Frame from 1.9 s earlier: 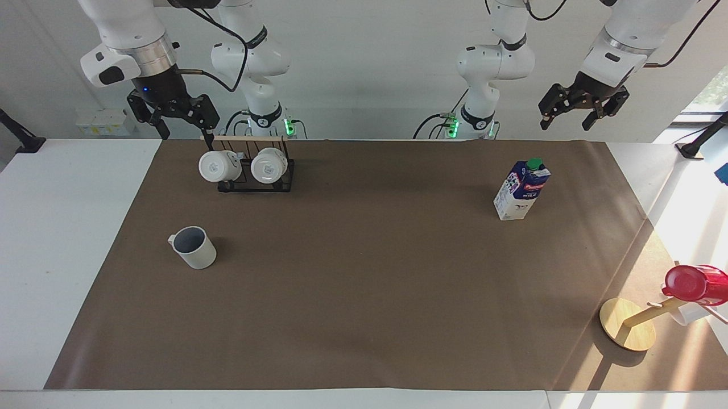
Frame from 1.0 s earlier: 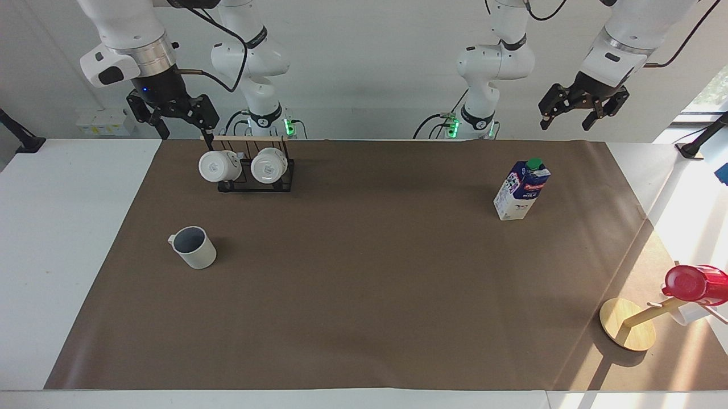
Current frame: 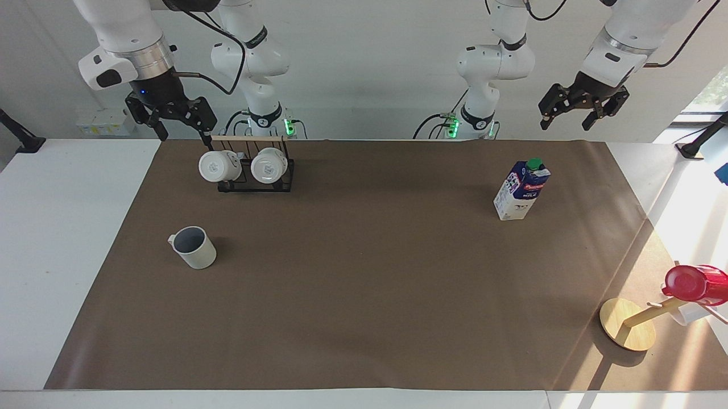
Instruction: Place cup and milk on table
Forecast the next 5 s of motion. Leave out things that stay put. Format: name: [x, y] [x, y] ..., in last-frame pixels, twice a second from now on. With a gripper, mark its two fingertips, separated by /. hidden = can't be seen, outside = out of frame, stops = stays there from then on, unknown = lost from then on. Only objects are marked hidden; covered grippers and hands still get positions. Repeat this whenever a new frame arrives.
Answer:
robot's right gripper: [166, 138]/[207, 143] [165, 144]/[206, 148] [164, 148]/[205, 153] [161, 149]/[202, 154] [154, 152]/[194, 157] [163, 172]/[202, 176] [177, 205]/[214, 209] [187, 230]/[223, 232] [193, 240]/[227, 240] [197, 243]/[227, 244] [208, 247]/[218, 248]

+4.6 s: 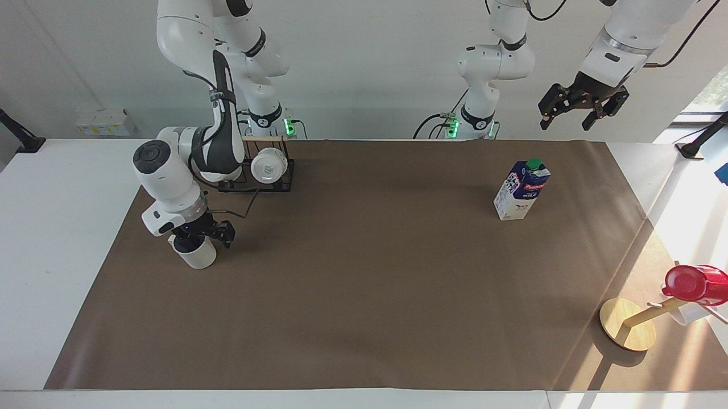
white mug with dark interior: [193, 248] [196, 247] [212, 245] [263, 240] [327, 229] [377, 216] [384, 212] stops
blue and white milk carton: [520, 191] [520, 191] [520, 191] [520, 191] [520, 191] [520, 191] [520, 191] [527, 191] [493, 181] [457, 186] [434, 201]
robot's left gripper: [546, 127]/[585, 127] [546, 127]/[584, 127] [536, 128]/[575, 129] [520, 149]/[555, 149] [521, 165]/[553, 166] [515, 171]/[545, 172] [518, 174]/[538, 175] [529, 173]/[543, 173] [498, 159]/[513, 159] [447, 160]/[462, 160] [431, 182]/[445, 182]
robot's right gripper: [198, 244]/[227, 246] [211, 248]/[214, 248] [219, 246]/[220, 246] [281, 238]/[282, 238] [349, 227]/[350, 227] [394, 216]/[395, 216] [391, 214]/[404, 214] [383, 212]/[415, 211] [331, 202]/[366, 206] [231, 194]/[269, 200] [191, 158]/[229, 164]

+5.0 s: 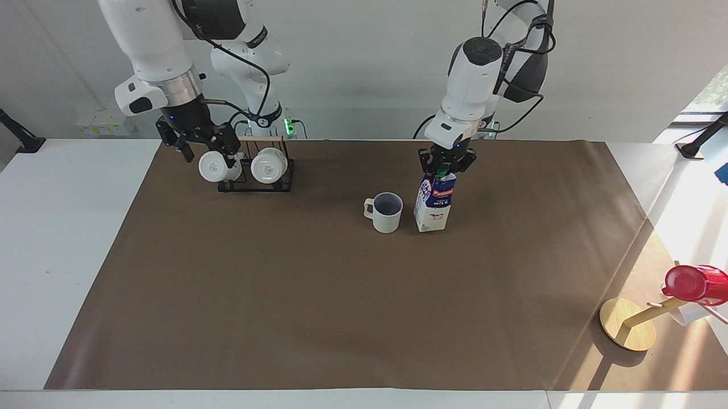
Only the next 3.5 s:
robot's left gripper: [432, 182]/[446, 181] [421, 188]/[434, 187] [420, 188]/[436, 187] [414, 183]/[446, 182] [442, 156]/[477, 153] [510, 138]/[549, 140] [537, 133]/[576, 134] [542, 130]/[580, 131]
robot's right gripper: [192, 160]/[230, 165] [168, 138]/[209, 142] [176, 136]/[218, 140] stops

